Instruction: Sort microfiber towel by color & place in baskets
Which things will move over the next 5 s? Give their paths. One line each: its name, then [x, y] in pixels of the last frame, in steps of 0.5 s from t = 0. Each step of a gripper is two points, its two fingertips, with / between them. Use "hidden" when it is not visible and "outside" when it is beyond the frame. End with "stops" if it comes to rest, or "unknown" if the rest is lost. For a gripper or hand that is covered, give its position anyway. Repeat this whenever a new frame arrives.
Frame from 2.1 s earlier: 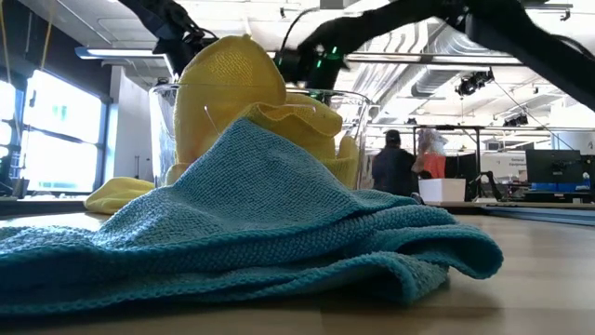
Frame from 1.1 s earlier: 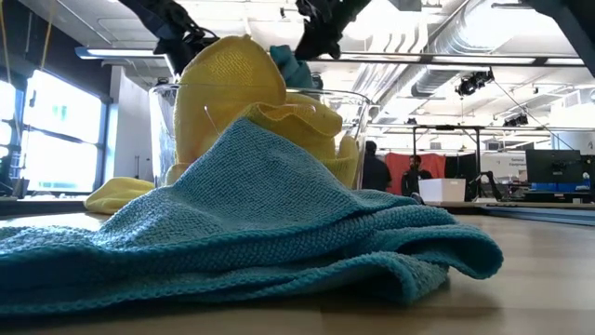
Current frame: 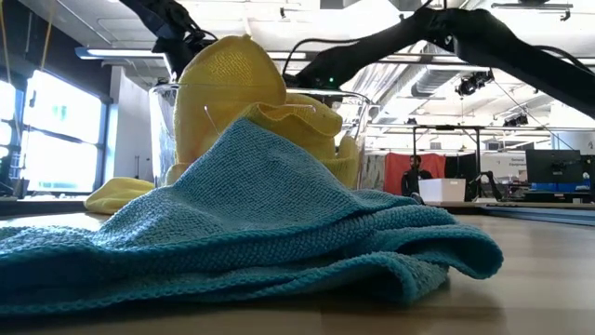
yellow microfiber towel: [130, 197] [130, 197] [130, 197] [130, 197] [130, 197] [119, 200] [117, 199] [149, 149] [264, 33] [276, 42] [253, 88]
robot's left gripper: [211, 145]/[215, 141] [206, 146]/[210, 142] [202, 147]/[207, 143] [196, 148]/[200, 145] [159, 186]/[164, 183] [139, 211]/[141, 212] [145, 205]/[145, 205] [184, 106]/[184, 106] outside outside [233, 34]/[233, 34]
robot's right gripper: [282, 185]/[282, 185] [277, 175]/[283, 177] [289, 114]/[295, 119] [318, 115]/[325, 122] [333, 104]/[341, 109] [323, 93]/[331, 99] [369, 88]/[374, 92] [415, 90]/[420, 103] [441, 103]/[444, 118] stops

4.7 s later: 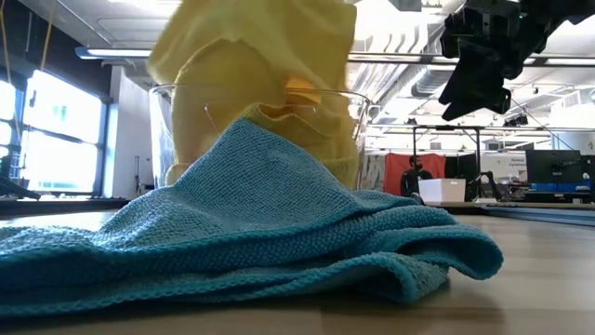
yellow microfiber towel: [258, 61] [249, 107] [271, 124] [280, 131] [267, 125] [256, 123] [256, 123] [261, 122] [273, 122] [277, 123] [275, 117]
clear plastic basket with yellow towels: [259, 166] [259, 166] [284, 166] [290, 167] [276, 167] stops
robot's left gripper: [268, 6]/[268, 6] [257, 78]/[257, 78] [258, 179]/[260, 179] [265, 184]/[273, 186] [259, 149]/[264, 148] [260, 84]/[268, 78] [196, 64]/[197, 58] [200, 113]/[204, 108] [265, 134]/[273, 128] [271, 170]/[280, 162] [278, 117]/[287, 105]
robot's right gripper: [441, 104]/[444, 119] [437, 106]/[442, 120] [439, 108]/[444, 121] [440, 109]/[444, 122] [439, 109]/[443, 122] [433, 102]/[437, 116] [372, 39]/[370, 60] [311, 113]/[310, 120] [299, 149]/[300, 154] [292, 144]/[294, 150] [307, 142]/[308, 149]

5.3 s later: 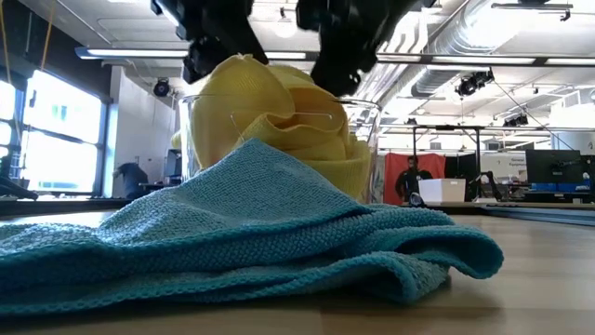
large teal microfiber towel: [246, 237] [246, 237] [246, 237] [246, 237] [246, 237] [246, 237] [246, 237] [242, 238] [227, 227] [287, 132] [340, 49]
yellow microfiber towel: [274, 114] [278, 106] [281, 119] [283, 138] [285, 137] [286, 135] [286, 135] [286, 135] [286, 135] hidden [286, 135]
robot's left gripper: [263, 83]/[270, 68] [198, 87]/[202, 76] [143, 92]/[142, 86] [117, 108]/[117, 100] [115, 114]/[114, 106] [115, 114]/[113, 106] [112, 114]/[108, 107] [107, 115]/[100, 108] [102, 116]/[94, 108] [102, 116]/[93, 109] [118, 118]/[111, 113]
robot's right gripper: [304, 101]/[305, 112] [257, 25]/[259, 44] [263, 107]/[273, 119] [280, 171]/[291, 177] [283, 152]/[295, 161] [290, 71]/[302, 83] [381, 14]/[402, 39] [411, 119]/[449, 147] [377, 265]/[403, 273] outside outside

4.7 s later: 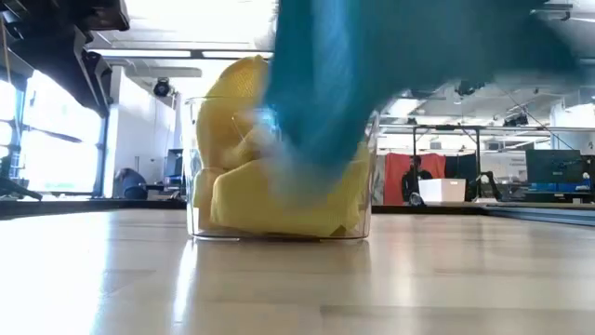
large teal microfiber towel: [377, 61] [316, 42] [314, 79] [305, 126] hidden hidden hidden hidden hidden hidden hidden
robot's left gripper: [108, 116]/[99, 109] [124, 120]/[119, 116] [140, 128]/[139, 126] [146, 137]/[150, 135] [146, 139]/[152, 138] [146, 139]/[153, 137] [145, 139]/[154, 137] [145, 139]/[154, 138] [145, 140]/[153, 138] [138, 149]/[145, 148] [138, 149]/[146, 148]
robot's right gripper: outside outside [333, 12]/[333, 12] [309, 84]/[309, 84] [297, 153]/[297, 153] [287, 173]/[295, 177] [293, 128]/[301, 133] [283, 127]/[290, 131] [284, 186]/[293, 188] [286, 172]/[294, 175] [290, 129]/[298, 134]

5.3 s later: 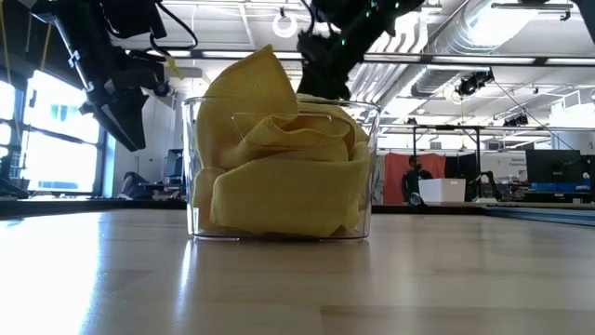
yellow microfiber towel: [286, 135] [286, 135] [286, 136] [290, 136] [294, 136] stops
clear plastic basket with yellow towels: [281, 168] [281, 168] [281, 168] [285, 168] [289, 168] stops
robot's left gripper: [138, 150]/[145, 148] [133, 151]/[137, 146] [128, 144]/[129, 136] [119, 139]/[119, 129] [118, 139]/[118, 129] [118, 139]/[118, 129] [118, 138]/[117, 129] [117, 139]/[110, 132] [133, 135]/[132, 135] [189, 108]/[189, 108] [162, 49]/[162, 49]
robot's right gripper: [293, 107]/[300, 113] [274, 60]/[277, 67] [274, 134]/[274, 134] [278, 187]/[278, 187] [278, 188]/[278, 188] [279, 160]/[281, 161] [277, 92]/[284, 101] [359, 70]/[362, 75] [447, 139]/[447, 139] [440, 142]/[440, 142] [445, 127]/[445, 127]

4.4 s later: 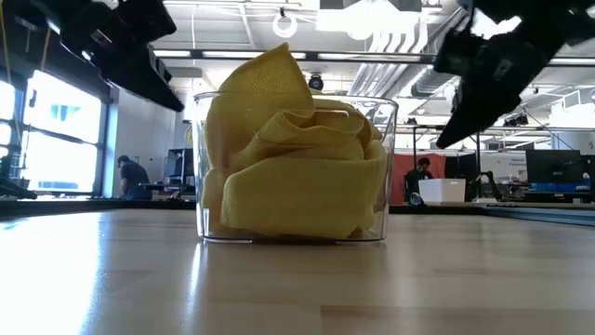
robot's left gripper: [182, 108]/[182, 108] [170, 58]/[170, 58] [146, 50]/[146, 50] [141, 69]/[141, 69] stops
robot's right gripper: [436, 147]/[436, 147] [444, 126]/[444, 126] [448, 130]/[448, 130] [448, 130]/[448, 130] [440, 135]/[440, 135] [461, 113]/[461, 113] [472, 98]/[472, 98] [479, 82]/[479, 82] [475, 77]/[475, 77] [482, 98]/[482, 98] [482, 98]/[482, 98]

